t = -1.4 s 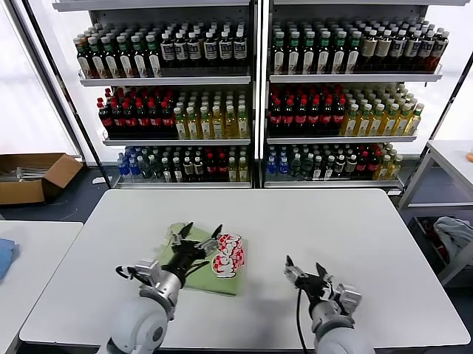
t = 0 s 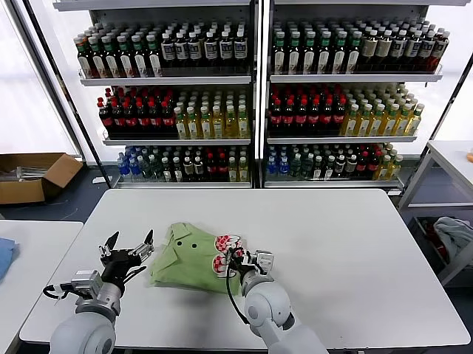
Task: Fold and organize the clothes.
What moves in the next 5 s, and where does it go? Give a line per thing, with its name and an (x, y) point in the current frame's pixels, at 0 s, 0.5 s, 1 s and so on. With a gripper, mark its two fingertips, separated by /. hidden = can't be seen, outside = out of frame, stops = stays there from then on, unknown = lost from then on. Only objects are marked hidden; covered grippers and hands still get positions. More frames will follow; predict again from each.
green folded polo shirt: (198, 260) (202, 260) (234, 258) (262, 254) (267, 253) stops
robot's left gripper: (120, 233)/(152, 231) (120, 237)/(152, 235) (127, 241)/(160, 238) (134, 244)/(166, 240) (131, 247)/(164, 242) (130, 254)/(163, 249) (128, 256)/(162, 251) (131, 259)/(165, 254) stops
robot's right gripper: (243, 251)/(230, 250) (246, 251)/(244, 251) (277, 247)/(275, 247) (317, 237)/(309, 237) (297, 221)/(272, 227) (282, 226)/(256, 235) (277, 234)/(252, 242) (279, 236)/(252, 243) (270, 229)/(242, 235) (270, 242)/(243, 246) (270, 249)/(243, 251)

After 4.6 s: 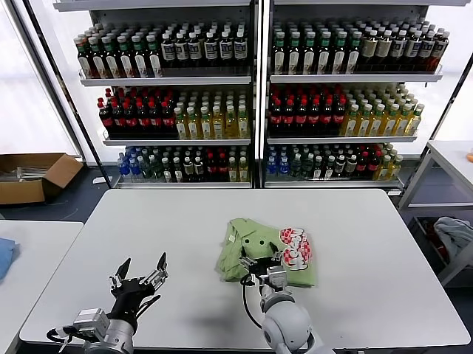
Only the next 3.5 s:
robot's left gripper: (131, 259)/(164, 254) (131, 260)/(164, 255) (126, 255)/(160, 249) (125, 252)/(159, 246) (128, 250)/(163, 245) stops
robot's right gripper: (270, 243)/(243, 247) (270, 248)/(243, 250) (280, 229)/(252, 230) (333, 237)/(302, 238) (354, 243)/(322, 242) (357, 246)/(324, 245) stops

